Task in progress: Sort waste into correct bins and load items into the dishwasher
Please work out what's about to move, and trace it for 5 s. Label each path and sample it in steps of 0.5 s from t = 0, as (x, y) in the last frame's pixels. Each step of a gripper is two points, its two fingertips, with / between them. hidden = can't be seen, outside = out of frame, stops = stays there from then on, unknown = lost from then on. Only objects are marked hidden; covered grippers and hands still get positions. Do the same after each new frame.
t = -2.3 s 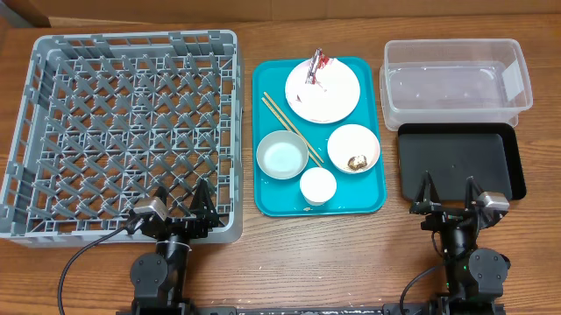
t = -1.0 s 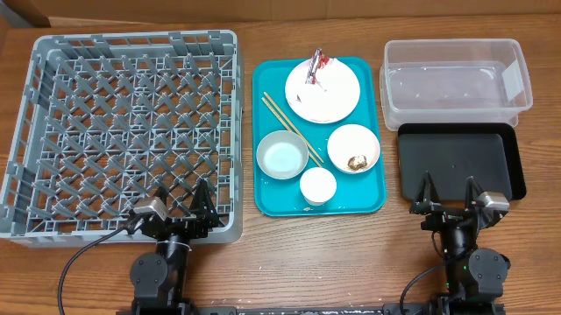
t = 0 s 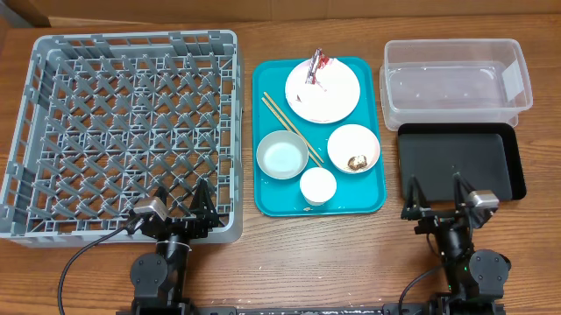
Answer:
crumpled white napkin: (321, 96) (321, 96) (321, 96) (321, 96) (321, 96) (321, 96) (321, 96) (341, 63) (381, 31) (407, 75) (418, 92)
red foil wrapper: (316, 66) (316, 66) (316, 66) (316, 66) (316, 66) (316, 66) (315, 70) (313, 75) (312, 78) (311, 83) (310, 86)
robot's right gripper: (411, 177)/(454, 174) (415, 166)/(463, 157) (393, 95)/(435, 89) (327, 79)/(364, 73) (309, 101)/(342, 93) (313, 107)/(342, 100) (323, 108)/(332, 106) (336, 88)/(336, 88) (441, 44)/(441, 44) (398, 71)/(438, 81) (319, 59)/(356, 55)

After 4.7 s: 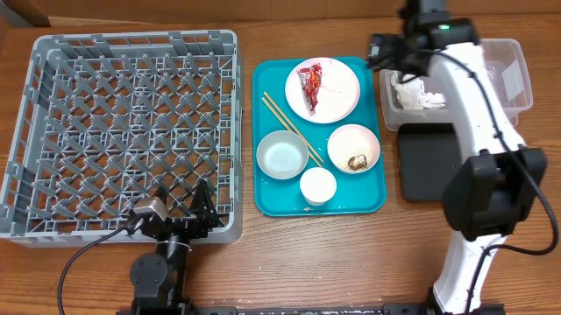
red foil wrapper: (310, 86) (310, 86) (310, 86) (312, 87) (313, 89) (315, 90) (315, 90) (315, 90) hidden (402, 94) (403, 92)
robot's right gripper: (367, 59)/(408, 63) (318, 66)/(350, 64) (324, 81)/(344, 81) (339, 93)/(339, 93) (399, 45)/(400, 45) (397, 77)/(431, 86) (327, 67)/(366, 67) (312, 105)/(334, 102) (328, 105)/(328, 105) (411, 73)/(413, 73) (393, 88)/(420, 95)

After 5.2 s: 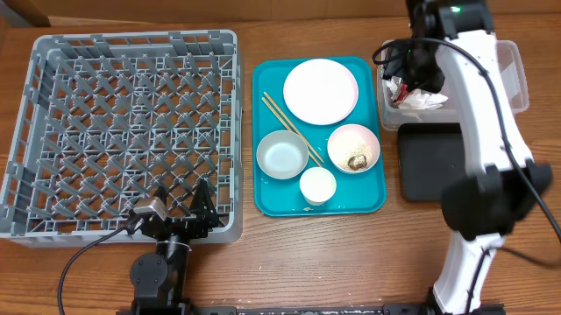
pink bowl: (353, 149) (353, 149) (353, 149) (353, 149) (353, 145) (362, 145) (389, 146) (420, 148) (443, 147) (454, 141) (461, 130)
white rice: (352, 152) (352, 152) (352, 152) (352, 152) (352, 150) (360, 150) (390, 153) (424, 157) (448, 164) (454, 175) (453, 169)
brown food scrap: (357, 162) (357, 162) (357, 162) (357, 162) (360, 156) (368, 154) (395, 157) (427, 161) (446, 163) hidden (464, 179)
robot's right gripper: (388, 79)/(417, 86) (314, 103)/(343, 102) (315, 130)/(338, 129) (320, 139)/(338, 141) (329, 143)/(332, 144) (337, 147)/(337, 147) (384, 123)/(385, 123) (419, 135)/(419, 135) (436, 143)/(436, 143) (456, 135)/(456, 135) (466, 122)/(466, 122)

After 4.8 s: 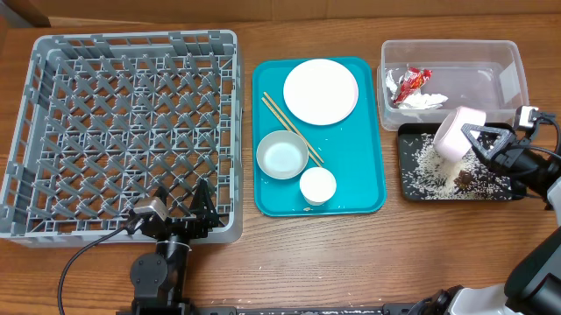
pink bowl: (458, 134) (461, 130) (458, 133) (380, 125) (349, 132) (353, 142) (346, 140) stops
robot's left gripper: (165, 189)/(203, 182) (165, 189)/(203, 182) (165, 189)/(203, 182) (165, 189)/(203, 182) (165, 189)/(203, 182) (165, 189)/(203, 182) (165, 189)/(203, 182) (165, 189)/(203, 182) (165, 189)/(203, 182) (172, 186)/(211, 183) (167, 176)/(211, 172)
robot's right gripper: (462, 127)/(462, 127) (468, 119)/(468, 119) (467, 118)/(467, 119) (370, 118)/(370, 118) (330, 128)/(330, 128) (332, 140)/(332, 140) (324, 141)/(338, 141) (321, 121)/(338, 122) (313, 137)/(328, 137) (312, 144)/(327, 144) (326, 166)/(342, 166)

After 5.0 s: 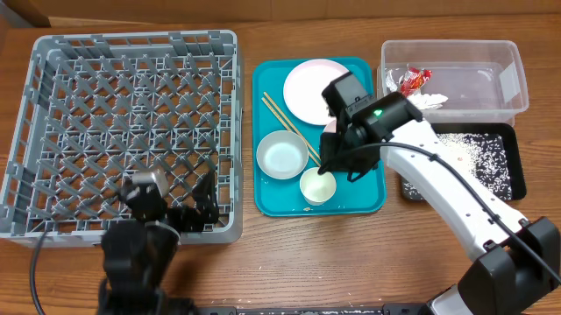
white cup: (317, 186) (317, 186) (315, 175) (300, 168) (281, 163) (266, 157) (264, 152) (262, 147) (232, 159) (202, 172) (202, 195)
robot's left gripper: (167, 176)/(211, 172) (188, 153)/(229, 152) (223, 165)/(253, 164) (259, 163)/(262, 159) (263, 168)/(260, 157) (263, 167)/(260, 158) (261, 166)/(259, 159) (259, 151)/(259, 148) (239, 138)/(246, 130) (177, 178)/(202, 164) (185, 208)/(210, 198)
robot's right gripper: (326, 166)/(342, 166) (329, 187)/(343, 188) (328, 186)/(329, 186) (329, 135)/(330, 135) (290, 153)/(290, 153) (275, 159)/(275, 159) (272, 160)/(272, 160) (269, 154)/(281, 155) (290, 140)/(313, 146) (298, 140)/(326, 147) (300, 142)/(328, 150)

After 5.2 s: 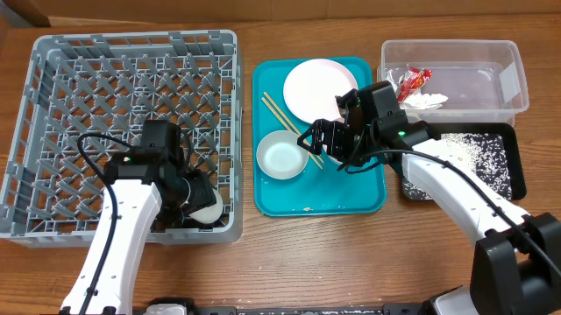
grey bowl: (282, 155) (282, 155) (282, 155) (282, 155) (288, 156) (295, 157) (274, 116) (225, 67) (167, 35) (167, 41) (174, 42)
robot's left gripper: (187, 211)/(211, 200) (180, 204)/(217, 188) (221, 136)/(263, 140) (262, 117)/(297, 134) (269, 134)/(290, 147) (276, 143)/(278, 144) (266, 127)/(266, 127) (173, 54)/(173, 54) (148, 44)/(148, 44) (154, 47)/(154, 47) (159, 46)/(159, 46)
robot's right gripper: (300, 143)/(328, 150) (303, 150)/(329, 157) (359, 118)/(395, 130) (364, 129)/(402, 141) (366, 132)/(405, 142) (366, 132)/(405, 142) (365, 130)/(405, 140) (364, 123)/(404, 133) stops

